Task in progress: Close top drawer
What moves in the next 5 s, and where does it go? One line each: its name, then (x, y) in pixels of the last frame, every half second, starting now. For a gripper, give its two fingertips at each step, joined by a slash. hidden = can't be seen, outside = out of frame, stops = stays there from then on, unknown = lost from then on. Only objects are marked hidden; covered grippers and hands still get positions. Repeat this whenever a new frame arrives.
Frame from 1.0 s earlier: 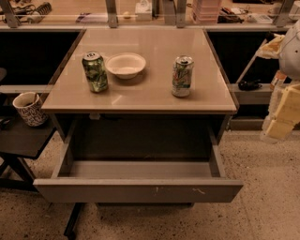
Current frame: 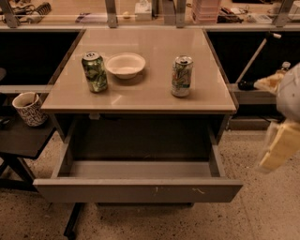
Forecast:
gray drawer: (139, 160) (139, 160) (139, 160) (139, 160) (139, 160) (139, 160) (139, 159) (140, 154) (141, 143) (141, 138) (141, 134)
robot gripper with yellow fingers: (255, 85)/(257, 169) (255, 122)/(257, 196) (255, 160)/(257, 222) (247, 187)/(248, 238) (223, 195)/(221, 238) (200, 202)/(194, 238) (188, 197)/(178, 238) (186, 184)/(171, 236) (192, 170)/(169, 223) (194, 163)/(171, 209) (196, 155)/(173, 194)

